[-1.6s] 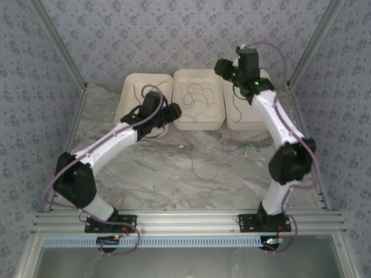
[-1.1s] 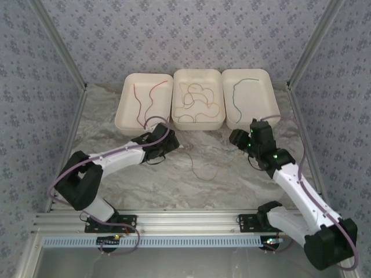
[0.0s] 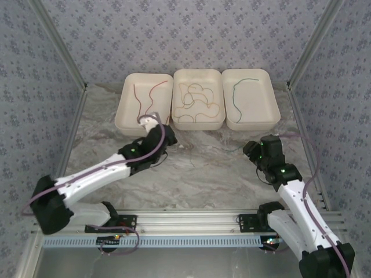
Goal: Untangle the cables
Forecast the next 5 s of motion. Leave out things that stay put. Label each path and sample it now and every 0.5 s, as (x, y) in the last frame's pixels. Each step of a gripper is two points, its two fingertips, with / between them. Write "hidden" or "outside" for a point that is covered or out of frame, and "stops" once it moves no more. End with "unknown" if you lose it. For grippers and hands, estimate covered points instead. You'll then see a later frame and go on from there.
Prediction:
yellow cable: (204, 160) (189, 154) (173, 148) (167, 145) (164, 143) (147, 131) (138, 119) (140, 108) (147, 96) (154, 114) (157, 126)
green cable: (244, 148) (231, 148) (217, 149) (212, 149) (212, 149) hidden hidden (213, 152) stops
robot's left gripper: (169, 129)/(169, 129) (137, 118)/(137, 118) (135, 125)/(135, 125) (132, 126)/(132, 126) (132, 126)/(133, 126) (87, 112)/(87, 112) (105, 98)/(105, 97) (118, 68)/(118, 68) (123, 48)/(123, 48) (137, 64)/(137, 64) (152, 103)/(152, 103)
robot's right gripper: (248, 147)/(256, 154) (248, 153)/(253, 163) (232, 141)/(238, 148) (222, 158)/(231, 159) (222, 154)/(223, 154) (256, 146)/(256, 146) (238, 147)/(238, 147) (214, 145)/(224, 147) (200, 137)/(208, 141) (196, 148)/(203, 151) (190, 172)/(198, 173)

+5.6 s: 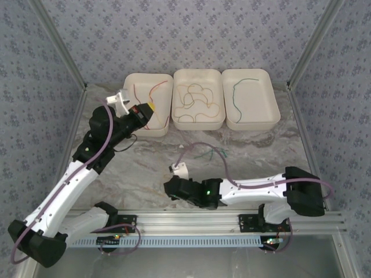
yellow cable: (161, 140) (159, 139) (157, 138) (157, 138) (153, 145) (150, 157) (145, 161) (144, 163) (143, 164) (144, 163) (155, 154)
robot's left gripper: (153, 105)/(153, 105) (146, 103)/(146, 103) (146, 103)/(146, 103) (145, 103)/(145, 103) (138, 110)/(138, 110) (126, 129)/(127, 129) (121, 138)/(121, 138) (121, 143)/(121, 143) (122, 146)/(122, 146) stops
robot's right gripper: (168, 183)/(173, 181) (145, 195)/(152, 189) (146, 192)/(152, 184) (149, 190)/(153, 183) (167, 172)/(172, 170) (164, 169)/(169, 168) (160, 171)/(165, 170) (159, 174)/(165, 173) (156, 176)/(162, 174) (161, 173)/(161, 173) (177, 134)/(177, 134)

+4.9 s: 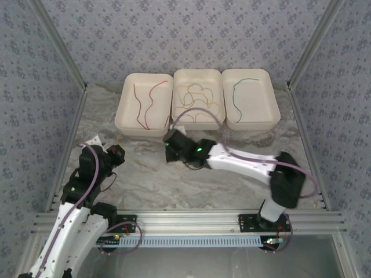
yellow cable: (148, 162) (182, 128) (209, 107) (224, 98) (224, 96) (214, 96) (203, 91) (196, 104) (195, 106) stops
robot's left gripper: (121, 147)/(121, 147) (119, 156)/(120, 156) (116, 158)/(116, 158) (117, 152)/(117, 152) (132, 149)/(132, 149) (171, 122)/(171, 121) (183, 98)/(183, 97) (191, 110)/(191, 110) (186, 112)/(193, 108) (182, 111)/(193, 105) (169, 99)/(179, 93)
robot's right gripper: (171, 150)/(172, 150) (235, 73)/(235, 73) (299, 43)/(299, 43) (330, 40)/(330, 40) (301, 12)/(301, 12) (245, 3)/(245, 3) (219, 21)/(219, 22) (206, 65)/(206, 65) (207, 70)/(212, 73) (208, 69)/(215, 73) (223, 74)/(231, 78)

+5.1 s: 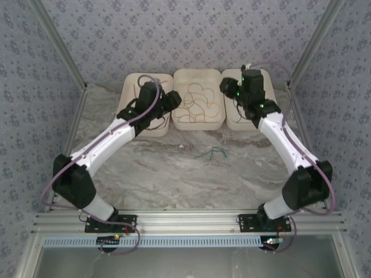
green cable: (213, 152) (213, 152) (213, 152) (212, 152) (210, 147) (205, 137) (202, 142) (202, 142) (201, 142) (202, 139) (206, 130)
robot's left gripper: (168, 103)/(178, 98) (175, 149)/(182, 147) (172, 160)/(179, 161) (172, 161)/(179, 161) (173, 162)/(181, 162) (177, 151)/(188, 145) (177, 139)/(182, 135) (181, 144)/(184, 140) (177, 138)/(178, 137) (184, 142)/(184, 141) (185, 145)/(185, 145)
robot's right gripper: (224, 82)/(232, 85) (219, 147)/(229, 148) (222, 156)/(229, 155) (223, 153)/(228, 152) (223, 150)/(223, 150) (216, 142)/(217, 142) (209, 147)/(209, 146) (210, 146)/(210, 146) (208, 147)/(209, 147) (213, 143)/(213, 143) (212, 136)/(212, 136)

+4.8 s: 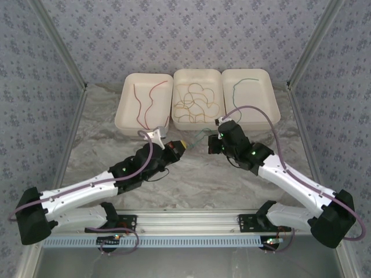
green cable: (203, 136) (210, 120) (206, 130) (206, 131) (208, 128) (201, 132) (198, 134) (190, 135) (188, 136) (192, 134) (199, 135)
robot's left gripper: (184, 144)/(184, 144) (172, 150)/(172, 150) (173, 148)/(179, 144) (184, 145)/(191, 140) (176, 149)/(183, 141) (179, 140)/(182, 133) (180, 135)/(180, 135) (164, 131)/(164, 131) (164, 133)/(165, 132) (169, 137)/(169, 137) (171, 141)/(171, 141)
robot's right gripper: (211, 138)/(212, 138) (220, 124)/(220, 124) (218, 134)/(218, 134) (212, 137)/(213, 137) (217, 133)/(218, 133) (208, 138)/(208, 138) (207, 139)/(207, 139) (195, 142)/(195, 142) (197, 142)/(197, 142) (202, 137)/(202, 137) (209, 134)/(209, 134)

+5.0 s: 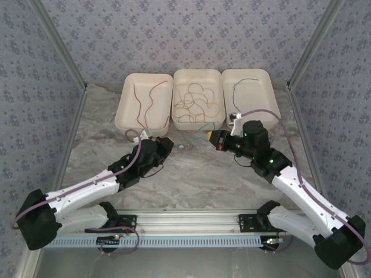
green cable: (199, 135) (210, 128) (220, 122) (225, 114) (224, 108) (212, 118) (201, 128) (194, 130) (189, 130) (196, 134) (206, 139)
robot's left gripper: (171, 141)/(171, 141) (187, 151)/(187, 151) (200, 150)/(200, 150) (202, 148)/(203, 147) (184, 156)/(196, 152) (184, 136)/(193, 128) (187, 124)/(189, 113) (177, 117)/(177, 116) (171, 111)/(171, 111) (167, 118)/(167, 118) (154, 105)/(171, 112)
robot's right gripper: (209, 134)/(209, 134) (218, 122)/(218, 122) (227, 114)/(227, 114) (230, 111)/(230, 111) (232, 97)/(233, 97) (211, 113)/(212, 113) (200, 121)/(200, 121) (195, 124)/(195, 124) (187, 124)/(187, 123) (182, 130)/(182, 130) (194, 136)/(194, 136)

